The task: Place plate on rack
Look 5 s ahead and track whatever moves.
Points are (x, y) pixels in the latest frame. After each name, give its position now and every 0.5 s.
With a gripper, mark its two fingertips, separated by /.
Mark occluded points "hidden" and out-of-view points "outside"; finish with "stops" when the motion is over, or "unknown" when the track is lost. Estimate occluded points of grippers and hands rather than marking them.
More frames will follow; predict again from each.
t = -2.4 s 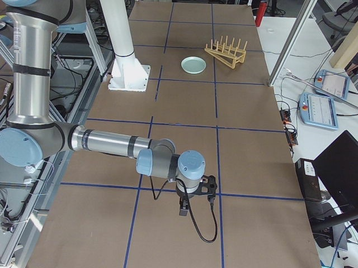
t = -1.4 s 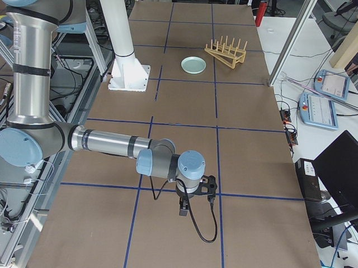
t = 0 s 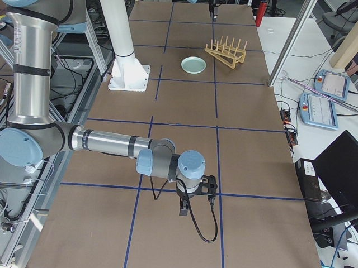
pale green plate: (194, 65) (194, 65) (194, 65) (194, 65) (194, 65) (194, 65) (194, 65) (198, 61) (215, 44) (232, 27) (236, 28)
right gripper: (215, 21)/(212, 18) (208, 38)/(207, 35) (202, 56)/(201, 52) (196, 73)/(196, 69) (195, 74)/(195, 70) (195, 74)/(195, 72) (195, 74)/(195, 72) (200, 67)/(200, 66) (220, 42)/(219, 42) (240, 18)/(238, 19) (243, 18)/(241, 19)

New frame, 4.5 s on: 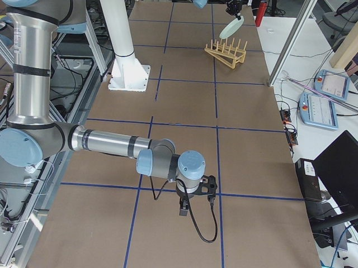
pale green plate: (232, 27) (236, 28) (240, 29) (242, 31) (241, 33) (239, 36) (238, 41) (238, 43) stops
right gripper: (240, 18)/(238, 19) (243, 18)/(241, 19) (246, 18)/(244, 19) (248, 19)/(246, 19) (246, 21)/(244, 22) (244, 25)/(243, 26) (242, 30)/(240, 32) (242, 33)/(239, 34) (240, 30)/(237, 32) (234, 23)/(232, 22) (228, 15)/(227, 12)

